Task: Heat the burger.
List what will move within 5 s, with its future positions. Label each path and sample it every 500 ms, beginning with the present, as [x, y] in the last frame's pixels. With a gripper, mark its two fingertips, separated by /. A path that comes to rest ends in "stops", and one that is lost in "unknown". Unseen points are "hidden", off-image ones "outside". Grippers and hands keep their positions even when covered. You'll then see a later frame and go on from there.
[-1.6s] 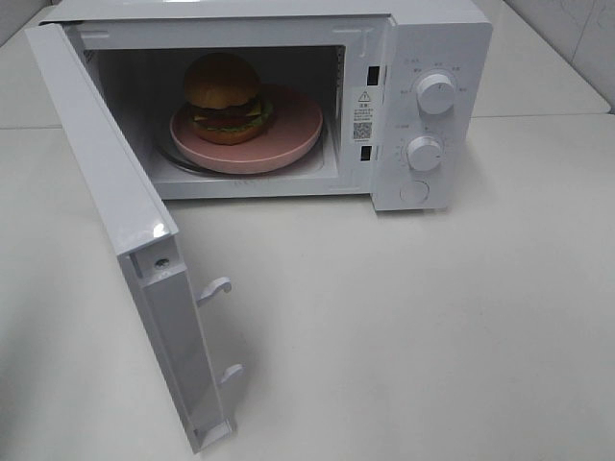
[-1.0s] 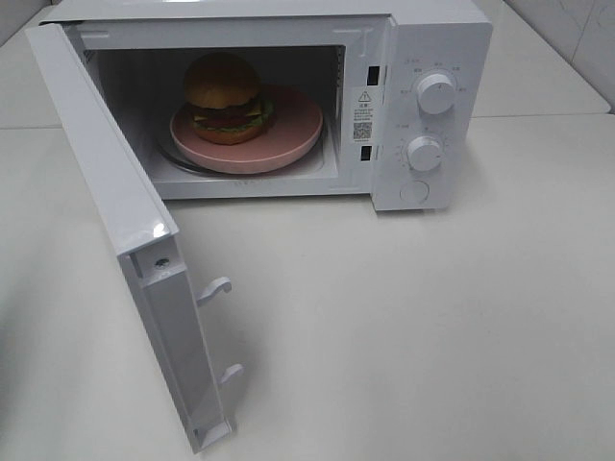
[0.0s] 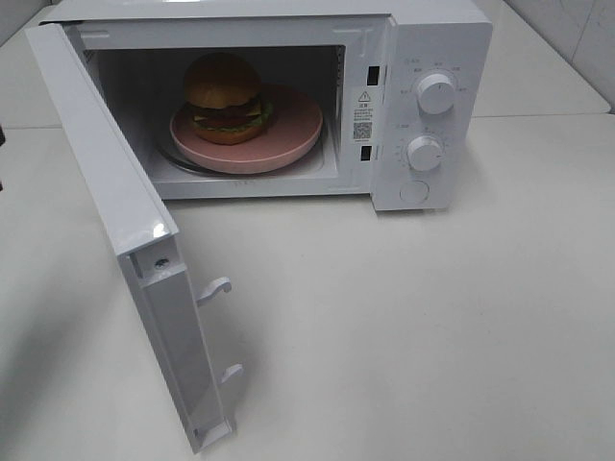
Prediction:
white microwave door: [129, 229] [173, 202] [212, 166] [229, 132] [229, 131] [229, 128] stops
left gripper: outside outside [145, 117]/[139, 106] [199, 90]/[194, 80] [255, 79]/[249, 71] [296, 80]/[290, 73] [298, 65]/[291, 58] [321, 113]/[314, 104] [297, 202]/[286, 193] [198, 214]/[185, 202] [102, 178]/[89, 167]

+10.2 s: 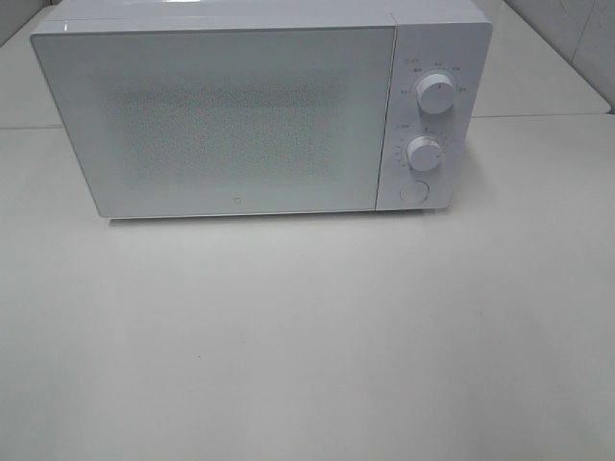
right gripper: outside outside outside [564, 84]/[613, 86] [529, 101]/[603, 108] [484, 114]/[563, 119] [452, 134]/[527, 136] [419, 155]/[491, 154] [392, 153]/[463, 152] [386, 150]/[455, 148] [388, 155]/[453, 151]

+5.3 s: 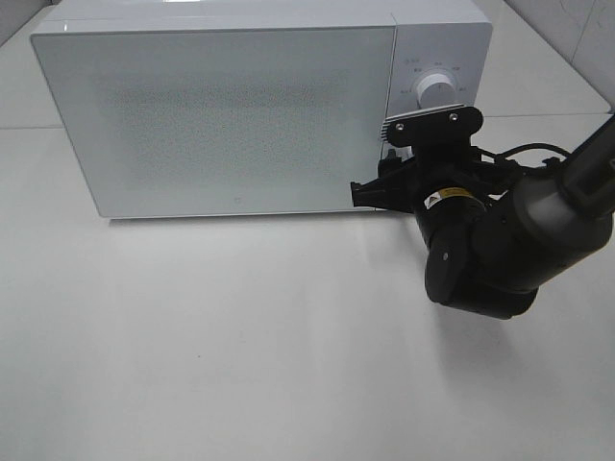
right gripper: [393, 155]/[450, 151] [406, 154]/[440, 152] [411, 146]/[437, 160] [417, 140]/[430, 167] [422, 137]/[425, 170] [423, 137]/[423, 170] [425, 136]/[421, 170] [420, 130]/[417, 177] [415, 124]/[414, 183] [410, 134]/[418, 196] [396, 131]/[409, 161]

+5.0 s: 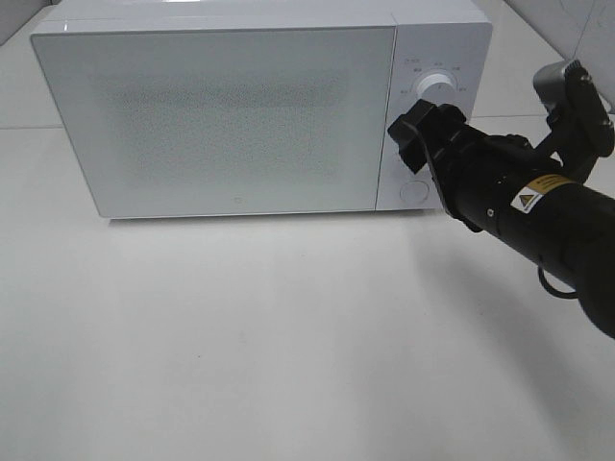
right gripper: [396, 131]/[409, 161] [444, 182]/[480, 154] outside outside outside outside outside outside outside outside outside

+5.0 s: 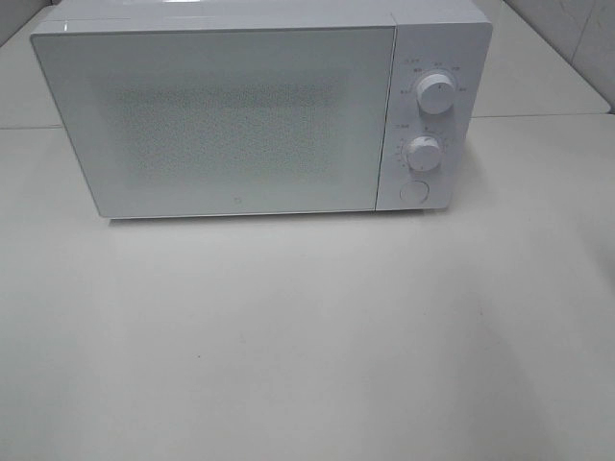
white microwave door: [229, 126] [229, 126] [229, 126] [229, 126] [229, 126] [229, 126] [229, 126] [229, 126] [229, 126] [227, 138] [209, 168]
right gripper: outside outside [478, 174]/[480, 182] [437, 197]/[439, 205] [426, 193]/[427, 201] [412, 196]/[413, 204] [411, 190]/[412, 198] [413, 189]/[414, 197] [412, 188]/[413, 196] [407, 188]/[408, 196] [404, 188]/[405, 196]

